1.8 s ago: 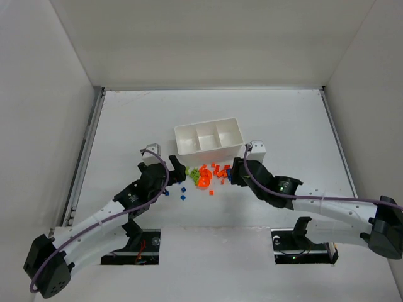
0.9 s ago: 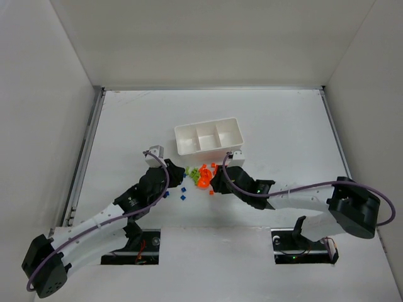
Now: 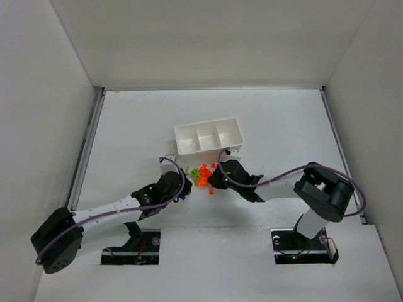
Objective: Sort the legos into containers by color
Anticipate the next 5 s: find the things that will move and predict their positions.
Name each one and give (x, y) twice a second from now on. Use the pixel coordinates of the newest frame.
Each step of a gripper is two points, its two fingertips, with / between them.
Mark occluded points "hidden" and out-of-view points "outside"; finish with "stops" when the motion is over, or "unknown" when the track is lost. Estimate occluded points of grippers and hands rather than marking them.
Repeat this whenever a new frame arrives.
large orange round lego: (204, 181) (222, 162) (223, 143) (226, 131) (223, 132) (215, 144) stops
small green lego: (196, 181) hidden hidden hidden hidden hidden hidden hidden hidden (186, 148) (186, 148)
robot's left gripper: (186, 183)/(191, 183) (193, 182)/(198, 182) (193, 180)/(198, 180) (193, 181)/(199, 181) (194, 180)/(200, 181) (193, 180)/(197, 180) (191, 169)/(194, 169) (184, 140)/(187, 139) (179, 139)/(185, 137) (171, 170)/(177, 169) (183, 188)/(189, 188)
robot's right gripper: (208, 179)/(208, 179) (228, 159)/(228, 159) (236, 131)/(236, 131) (229, 131)/(229, 131) (234, 129)/(234, 129) (217, 135)/(221, 136) (221, 153)/(226, 153) (212, 191)/(222, 187) (209, 196)/(218, 192) (212, 190)/(213, 190) (212, 167)/(214, 166)

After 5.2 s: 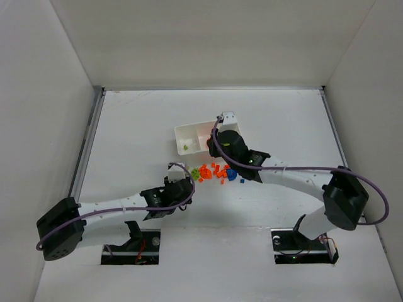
blue arch lego: (231, 174) (231, 174) (231, 174) (231, 174) (231, 174) (231, 174) (231, 174) (231, 174) (229, 174) (230, 171) (232, 155)
robot's left gripper: (181, 192)/(189, 192) (180, 194)/(188, 194) (182, 194)/(189, 195) (182, 197)/(185, 197) (199, 157)/(202, 157) (226, 130)/(231, 130) (218, 136)/(225, 136) (189, 159)/(195, 158) (171, 179)/(178, 178) (175, 188)/(183, 187) (177, 191)/(186, 191)
robot's right gripper: (208, 142)/(210, 141) (203, 141)/(211, 140) (212, 140)/(220, 139) (221, 145)/(229, 144) (238, 164)/(245, 164) (240, 173)/(246, 174) (236, 177)/(242, 177) (234, 173)/(239, 173) (233, 173)/(237, 174) (234, 173)/(234, 173) (239, 159)/(239, 159)

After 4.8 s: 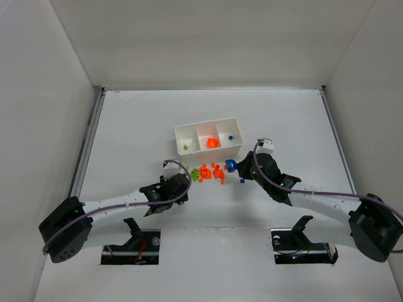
blue arch lego: (230, 165) (235, 137) (225, 144) (225, 144) (225, 144) hidden (225, 144) (225, 144) (225, 144) hidden hidden
small orange curved lego: (222, 181) (222, 181) (222, 181) (222, 181) (222, 181) (222, 181) (222, 181) hidden hidden hidden (205, 145)
robot's left gripper: (176, 191)/(185, 191) (178, 189)/(187, 189) (180, 188)/(187, 188) (182, 188)/(186, 188) (197, 163)/(201, 163) (228, 130)/(232, 130) (223, 134)/(230, 134) (192, 162)/(198, 162) (186, 178)/(193, 178) (189, 179)/(196, 179) (189, 178)/(196, 177)
robot's right gripper: (237, 165)/(237, 165) (241, 137)/(241, 137) (236, 133)/(240, 134) (242, 140)/(247, 140) (246, 159)/(250, 159) (238, 168)/(241, 168) (232, 177)/(238, 177) (221, 183)/(228, 182) (223, 180)/(223, 180) (216, 157)/(217, 157) (206, 143)/(212, 142)

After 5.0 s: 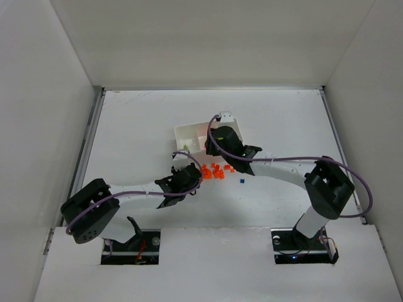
robot's left gripper: (189, 178)/(196, 177) (192, 177)/(199, 176) (193, 177)/(197, 176) (188, 151)/(192, 150) (186, 141)/(192, 140) (185, 150)/(192, 149) (189, 173)/(196, 173) (190, 176)/(197, 175) (192, 174)/(199, 173) (197, 171)/(201, 170) (194, 169)/(197, 168)
robot's right gripper: (206, 143)/(212, 142) (208, 150)/(215, 149) (220, 169)/(226, 168) (215, 182)/(226, 179) (217, 182)/(226, 180) (220, 177)/(226, 176) (226, 173)/(228, 172) (214, 141)/(216, 141) (210, 142)/(219, 141) (221, 158)/(229, 157) (221, 173)/(228, 172)

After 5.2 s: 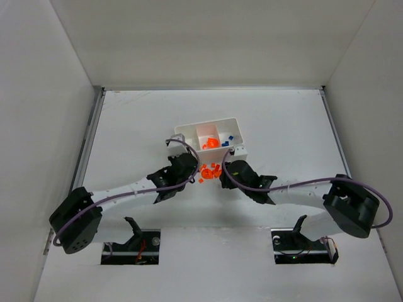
robot's left gripper: (191, 159)/(194, 159) (187, 140)/(191, 139) (186, 145)/(193, 144) (183, 166)/(190, 166) (184, 171)/(189, 171) (185, 171)/(190, 171) (186, 170)/(189, 170) (185, 154)/(188, 154) (185, 142)/(190, 141) (177, 149)/(183, 147) (170, 169)/(176, 167)
robot's right gripper: (220, 177)/(227, 175) (217, 179)/(224, 177) (215, 174)/(219, 173) (218, 166)/(222, 166) (208, 139)/(214, 139) (209, 151)/(215, 150) (214, 171)/(220, 170) (210, 184)/(216, 182) (208, 187)/(214, 184) (201, 185)/(207, 182) (199, 181)/(202, 179)

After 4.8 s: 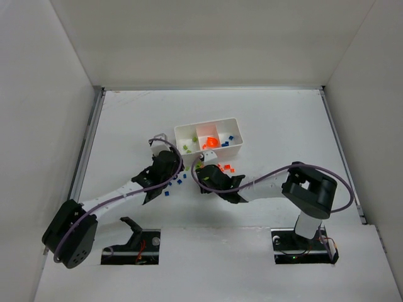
small blue square lego: (167, 193) (167, 193) hidden hidden hidden hidden hidden (232, 142) stops
robot's left gripper: (175, 160)/(181, 159) (169, 177)/(176, 176) (165, 190)/(174, 189) (164, 193)/(173, 192) (165, 193)/(172, 192) (173, 184)/(177, 184) (217, 140)/(220, 140) (226, 133)/(233, 132) (212, 139)/(220, 139) (185, 156)/(193, 156) (170, 177)/(177, 177)
robot's right gripper: (199, 183)/(205, 180) (200, 180)/(202, 179) (207, 152)/(209, 152) (203, 138)/(211, 136) (209, 149)/(216, 147) (229, 169)/(234, 168) (236, 169)/(241, 169) (239, 169)/(244, 169) (242, 181)/(249, 182) (239, 180)/(243, 181) (236, 163)/(238, 163)

